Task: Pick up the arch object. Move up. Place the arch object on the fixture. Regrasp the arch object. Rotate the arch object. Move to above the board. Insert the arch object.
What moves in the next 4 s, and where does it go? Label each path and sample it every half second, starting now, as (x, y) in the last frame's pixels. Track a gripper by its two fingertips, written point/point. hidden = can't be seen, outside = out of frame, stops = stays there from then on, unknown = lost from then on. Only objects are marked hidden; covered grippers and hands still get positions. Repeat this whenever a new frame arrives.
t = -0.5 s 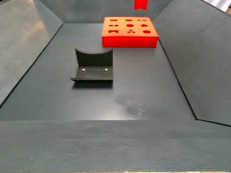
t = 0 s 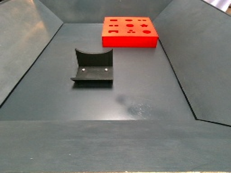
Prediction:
red arch peg: hidden hidden hidden (117, 7) (115, 12) (114, 16) (113, 16) (112, 19) (112, 22)
gripper: outside outside outside outside outside (109, 4)/(119, 4) (107, 7)/(116, 7) (107, 15)/(116, 15) (107, 18)/(116, 18)

